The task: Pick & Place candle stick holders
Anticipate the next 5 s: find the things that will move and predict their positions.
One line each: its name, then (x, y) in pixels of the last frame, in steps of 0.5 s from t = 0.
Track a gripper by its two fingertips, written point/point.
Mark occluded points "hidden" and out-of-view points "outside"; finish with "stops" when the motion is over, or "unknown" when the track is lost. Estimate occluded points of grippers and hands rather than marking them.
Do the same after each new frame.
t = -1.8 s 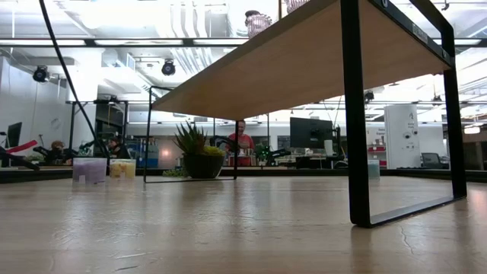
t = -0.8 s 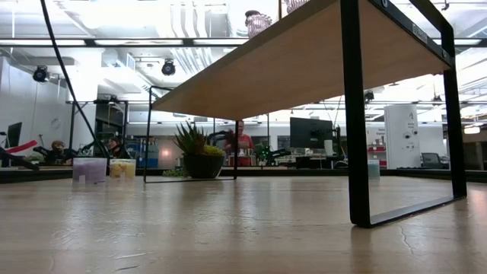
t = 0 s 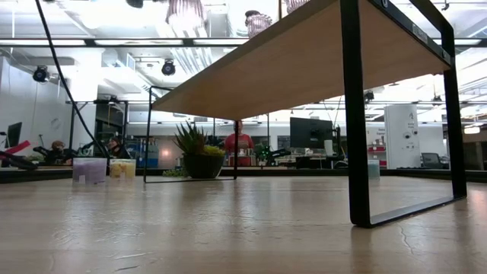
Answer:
pink ribbed glass candle holder: (186, 11) (198, 56) hidden hidden hidden (228, 50) stops
robot's left gripper: outside (215, 41)/(222, 37) (230, 58)/(237, 54) (234, 65)/(242, 60) (234, 60)/(246, 50) (193, 63)/(199, 55) (150, 79)/(151, 71) (137, 97)/(136, 90) (134, 100)/(134, 93) (130, 106)/(131, 100) (126, 114)/(126, 109)
robot's right gripper: outside outside outside outside outside outside outside outside outside outside (467, 26)/(467, 26)

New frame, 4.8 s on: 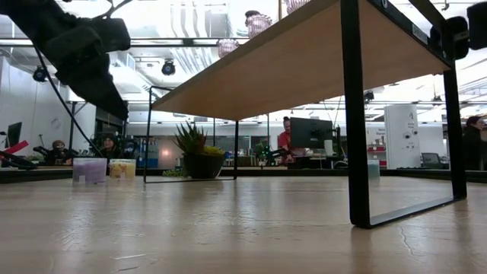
purple candle in glass jar: (90, 170) (90, 170) (90, 170) (90, 170) (90, 170) (90, 170) (90, 170) (88, 170) (81, 170) (80, 166) (95, 135)
robot's left gripper: (126, 113)/(126, 109) (127, 113)/(127, 108) (126, 113)/(127, 108) (125, 114)/(125, 109) (86, 140)/(81, 144) (82, 149)/(71, 158) (88, 146)/(80, 156) (80, 155)/(72, 166) (80, 158)/(76, 164) (79, 159)/(79, 160) (89, 131)/(89, 131)
robot's right gripper: (465, 18)/(465, 18) (449, 24)/(449, 24) (407, 25)/(407, 25) (407, 53)/(407, 53) (405, 94)/(405, 94) stops

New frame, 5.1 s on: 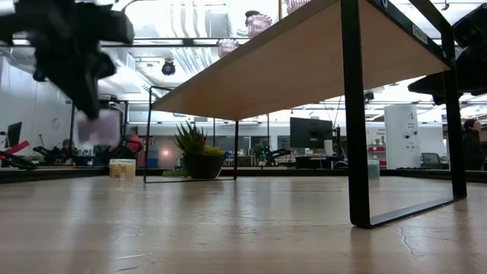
purple candle in glass jar: (99, 128) (147, 52) (185, 44) (198, 62) (203, 65) stops
robot's left gripper: (95, 117)/(95, 117) (143, 26)/(143, 25) (179, 31)/(179, 31) (199, 45)/(199, 45) (204, 53)/(204, 52) (206, 53)/(205, 51) (206, 47)/(204, 43) (139, 63)/(135, 60) (106, 113)/(102, 118) (119, 136)/(117, 142) (120, 141)/(116, 147)

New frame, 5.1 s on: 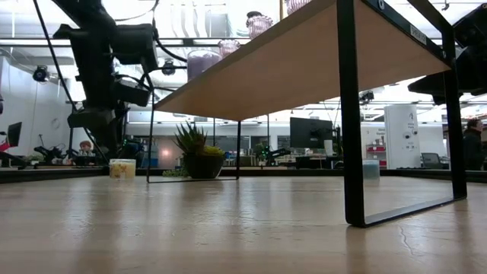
yellow candle in glass jar: (123, 169) (123, 169) (122, 169) (120, 167) (113, 157) (103, 136) (93, 115) (117, 79) (191, 21) (232, 38) (233, 47)
robot's left gripper: (120, 140)/(116, 146) (126, 144)/(124, 150) (123, 149)/(121, 156) (119, 157)/(117, 163) (116, 161)/(116, 161) (116, 149)/(116, 149) (94, 127)/(94, 127) (94, 29)/(94, 29) outside (223, 22)/(223, 22) (229, 33)/(227, 30)

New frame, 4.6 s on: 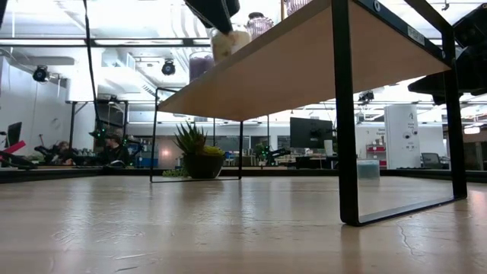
robot's left gripper: (223, 32)/(223, 31) (230, 33)/(228, 30) outside outside outside outside outside outside outside outside outside
robot's right gripper: (405, 94)/(405, 94) (405, 94)/(405, 94) (405, 94)/(405, 94) (404, 91)/(404, 91) (399, 63)/(399, 63) (390, 84)/(390, 86) (383, 110)/(386, 107) (385, 131)/(395, 131) (375, 147)/(385, 148) (375, 161)/(383, 161) (369, 160)/(377, 161)

